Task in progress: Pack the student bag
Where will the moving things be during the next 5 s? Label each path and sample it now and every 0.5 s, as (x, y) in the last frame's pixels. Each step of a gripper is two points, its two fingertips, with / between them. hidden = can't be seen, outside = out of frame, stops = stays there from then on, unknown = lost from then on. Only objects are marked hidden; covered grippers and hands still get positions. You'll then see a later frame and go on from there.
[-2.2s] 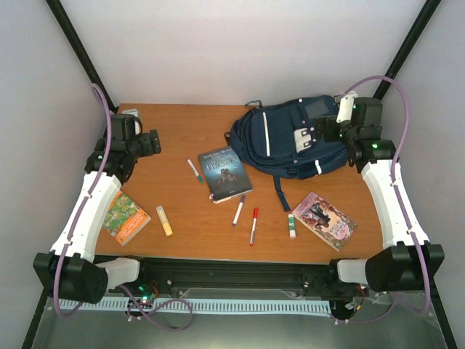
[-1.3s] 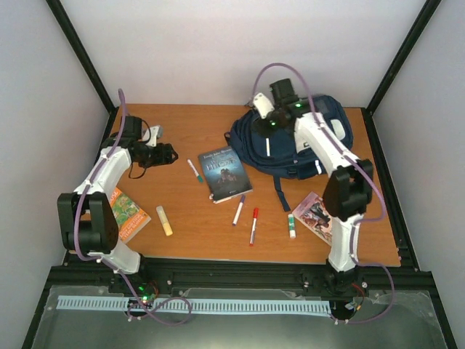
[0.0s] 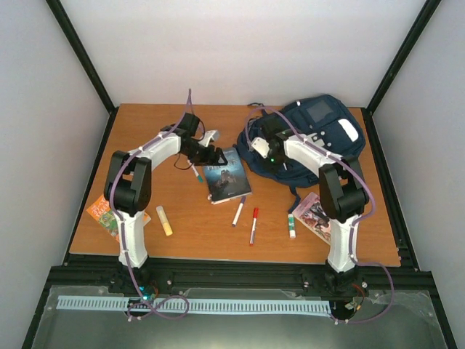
navy blue backpack: (302, 141) (312, 141) (314, 142) (314, 142) (314, 142) (308, 142) (297, 140) (290, 140) stops
dark blue Wuthering Heights book: (226, 175) (226, 181) (225, 184) (225, 185) (225, 185) (224, 187) (222, 190) stops
white marker with purple cap: (239, 210) (237, 222) (235, 227) stops
robot's left gripper: (215, 164)/(227, 164) (214, 175)/(227, 176) (199, 175)/(213, 176) (211, 142)/(227, 141) (239, 141)/(255, 140) (257, 149)/(266, 151) (249, 162)/(256, 164) (253, 173)/(259, 175) (239, 157)/(250, 162) (194, 157)/(215, 164) (190, 157)/(211, 163)
robot's right gripper: (269, 167)/(270, 166) (288, 171)/(288, 171) (294, 176)/(295, 175) (327, 152)/(352, 147) (344, 170)/(369, 173) (332, 164)/(356, 164) (317, 150)/(339, 147) (312, 143)/(333, 138) (316, 128)/(341, 123) (281, 159)/(298, 143) (257, 191)/(270, 173)

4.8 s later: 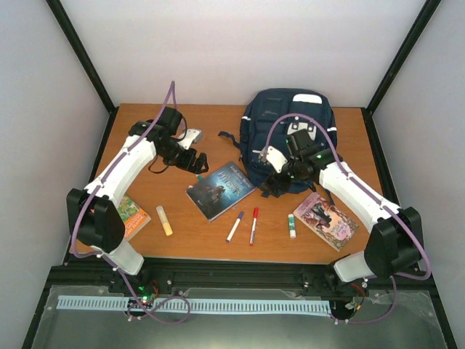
white marker with purple cap: (235, 227) (235, 227) (235, 227) (235, 227) (236, 227) (245, 228) stops
robot's left gripper: (186, 164)/(208, 170) (180, 145)/(205, 149) (191, 174)/(209, 177) (193, 184)/(208, 186) (195, 195)/(207, 198) (200, 208)/(209, 209) (196, 198)/(208, 196) (197, 204)/(211, 198) (203, 202)/(213, 193) (204, 191)/(212, 184) (209, 185)/(217, 177)
robot's right gripper: (261, 188)/(273, 170) (254, 189)/(267, 172) (253, 202)/(264, 190) (245, 200)/(257, 194) (242, 202)/(254, 198) (232, 191)/(244, 186) (234, 190)/(246, 184) (234, 196)/(240, 194) (234, 196)/(238, 195) (233, 194)/(238, 192) (232, 193)/(238, 191)

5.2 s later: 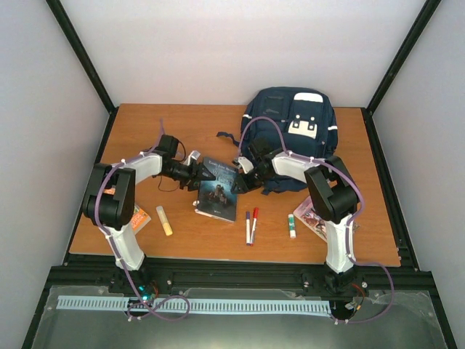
dark blue Wuthering Heights book: (218, 189) (219, 190) (227, 160) (236, 126) (236, 127) (238, 131) (241, 134) (247, 133) (265, 132) (312, 144) (343, 153)
robot's left gripper: (210, 186)/(216, 179) (213, 185)/(215, 183) (218, 159)/(220, 158) (227, 119)/(227, 118) (227, 122)/(227, 120) (229, 128)/(229, 125) (233, 140)/(235, 134) (235, 139)/(238, 134) (232, 139)/(239, 134) (233, 144)/(242, 140) (238, 147)/(246, 145)
robot's right gripper: (231, 193)/(238, 191) (234, 194)/(242, 191) (257, 146)/(270, 142) (254, 140)/(268, 137) (251, 144)/(258, 148) (247, 145)/(251, 148) (252, 140)/(255, 142) (254, 140)/(256, 141) (284, 134)/(286, 135) (345, 142)/(348, 144) (348, 166)/(353, 166)

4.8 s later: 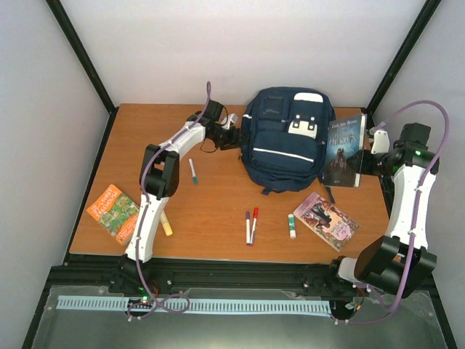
navy blue backpack: (288, 139) (288, 139) (261, 147) (250, 151) (249, 151) (249, 151) (249, 151) (249, 151) stops
dark blue Wuthering Heights book: (344, 151) (342, 157) (341, 157) (341, 154) (337, 151) (330, 153) (327, 162) stops
robot's left gripper: (237, 147)/(247, 143) (243, 145)/(243, 145) (215, 153)/(215, 153) (193, 170)/(203, 166) (230, 168)/(236, 174) (253, 193)/(256, 202) (253, 191)/(256, 199) (259, 186)/(262, 195) (259, 189)/(260, 191) (261, 185)/(262, 190) (263, 172)/(263, 173)
robot's right gripper: (349, 161)/(354, 161) (347, 168)/(352, 169) (347, 166)/(351, 167) (345, 163)/(349, 164) (342, 161)/(346, 161) (335, 164)/(339, 164) (335, 171)/(338, 171) stops

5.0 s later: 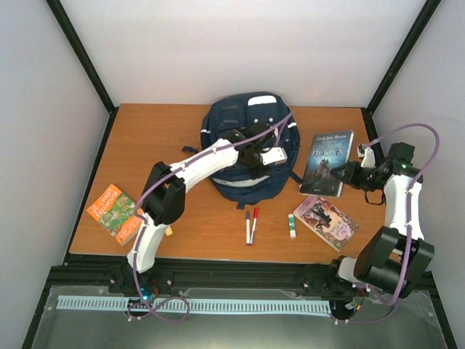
dark blue Wuthering Heights book: (327, 164) (313, 180) (285, 175) (270, 168) (259, 158) (255, 151) (257, 154) (254, 157) (253, 157) (252, 157) (247, 149)
robot's left gripper: (263, 171)/(264, 172) (270, 141)/(271, 141) (270, 140)/(271, 141) (270, 139)/(271, 139) (269, 135)/(270, 135) (269, 135)/(269, 135) (265, 136)/(266, 137) (255, 134)/(256, 134) (257, 138)/(257, 138) stops
robot's right gripper: (333, 172)/(336, 173) (322, 184)/(324, 187) (299, 180)/(300, 183) (280, 171)/(281, 174) (270, 161)/(271, 164) (263, 152)/(265, 156) (268, 157)/(277, 164) (278, 174)/(285, 170) (264, 186)/(267, 176) (265, 186)/(265, 172) (264, 168)/(265, 155)

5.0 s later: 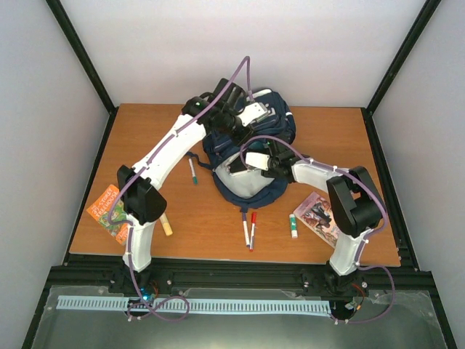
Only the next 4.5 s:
pink illustrated book: (326, 221) (326, 221) (326, 221) (326, 221) (326, 221) (326, 221) (326, 221) (327, 220) (335, 208) (343, 193)
robot's left gripper: (256, 137)/(256, 138) (257, 139)/(257, 140) (254, 135)/(254, 136) (255, 135)/(255, 136) (257, 151)/(258, 152) (255, 163)/(263, 171) (262, 166)/(271, 173) (273, 176)/(282, 187) (274, 175)/(283, 185) (272, 176)/(280, 187)
robot's right gripper: (264, 168)/(265, 155) (251, 176)/(250, 168) (239, 163)/(239, 163) (241, 170)/(242, 165) (276, 202)/(277, 193) (319, 196)/(325, 188) (329, 241)/(334, 223) (326, 242)/(331, 223) (343, 230)/(351, 212) (365, 185)/(381, 171)

